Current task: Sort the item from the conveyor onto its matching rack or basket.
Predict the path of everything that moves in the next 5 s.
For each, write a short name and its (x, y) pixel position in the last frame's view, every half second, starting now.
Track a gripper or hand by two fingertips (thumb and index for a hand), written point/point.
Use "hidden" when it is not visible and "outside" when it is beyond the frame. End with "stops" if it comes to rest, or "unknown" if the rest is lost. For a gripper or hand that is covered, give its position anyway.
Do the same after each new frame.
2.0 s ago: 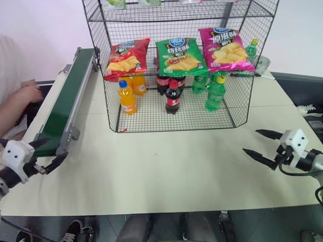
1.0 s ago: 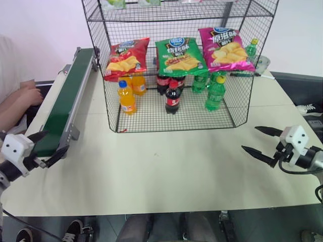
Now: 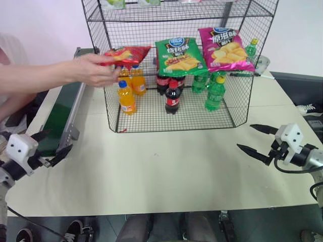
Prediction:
red chip bag: (125, 56) (55, 43) (81, 49) (78, 62) (73, 73) (67, 87) (60, 103) (47, 124) (39, 146) (35, 146) (41, 137)
left gripper: (51, 130)/(73, 144) (52, 130)/(73, 144) (50, 133)/(71, 148) (35, 141)/(54, 160) (18, 151)/(34, 168) (26, 152)/(39, 168) (31, 150)/(44, 165) (33, 147)/(47, 161) (27, 150)/(42, 166) (31, 155)/(34, 162) (35, 146)/(37, 152)
right gripper: (249, 126)/(237, 144) (246, 125)/(234, 144) (243, 125)/(231, 144) (238, 126)/(227, 144) (206, 135)/(202, 160) (194, 141)/(192, 169) (195, 138)/(193, 165) (196, 136)/(193, 163) (196, 137)/(194, 163) (200, 136)/(196, 161) (200, 135)/(197, 160)
hand on the left: (115, 59)/(121, 68) (47, 46)/(44, 52) (74, 51)/(77, 56) (52, 52)/(58, 57) (21, 77)/(25, 83) (20, 82)/(22, 87) outside outside outside outside outside
hand on the right: (33, 83)/(36, 93) (33, 81)/(35, 92) (32, 82)/(35, 92) (32, 83)/(35, 93) (30, 81)/(34, 92) (29, 81)/(35, 93) (23, 81)/(32, 94) (12, 81)/(17, 94) outside outside outside

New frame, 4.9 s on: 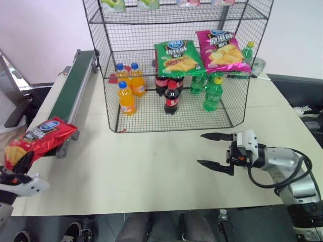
red chip bag: (38, 142) (52, 119) (86, 96) (119, 72) (124, 59) (133, 57) (131, 51) (132, 53) (132, 53) (135, 54) (134, 56)
left gripper: (33, 151)/(35, 156) (44, 127)/(45, 133) (77, 99)/(78, 106) (109, 72)/(112, 79) (120, 58)/(123, 64) (133, 57)/(136, 60) (126, 52)/(130, 54) (130, 53)/(135, 54) (128, 49)/(145, 50) (135, 55)/(159, 63) (138, 64)/(153, 84)
right gripper: (200, 136)/(197, 160) (200, 135)/(196, 159) (206, 130)/(200, 153) (211, 125)/(204, 147) (212, 123)/(204, 145) (211, 122)/(203, 144) (223, 97)/(210, 116) (226, 91)/(211, 110) (223, 95)/(208, 113) (220, 97)/(206, 116) (220, 99)/(205, 118)

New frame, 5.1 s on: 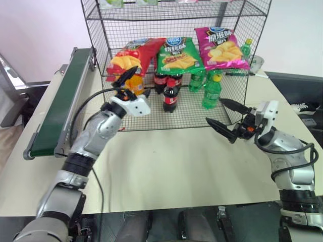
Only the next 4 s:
red chip bag: (134, 56) (133, 56) (134, 54) (129, 55) (122, 53) (126, 53) stops
left gripper: (138, 66)/(151, 89) (129, 62)/(136, 77) (124, 63)/(126, 67) (120, 64)/(122, 68) (112, 61)/(114, 65) (127, 60)/(128, 65) (120, 48)/(136, 71) (98, 86)/(115, 103) (75, 124)/(94, 135)
right gripper: (220, 99)/(205, 118) (218, 101)/(204, 121) (217, 103)/(204, 122) (216, 103)/(203, 122) (215, 102)/(201, 122) (215, 102)/(201, 121) (216, 101)/(202, 120) (223, 109)/(211, 129) (231, 117)/(220, 138)

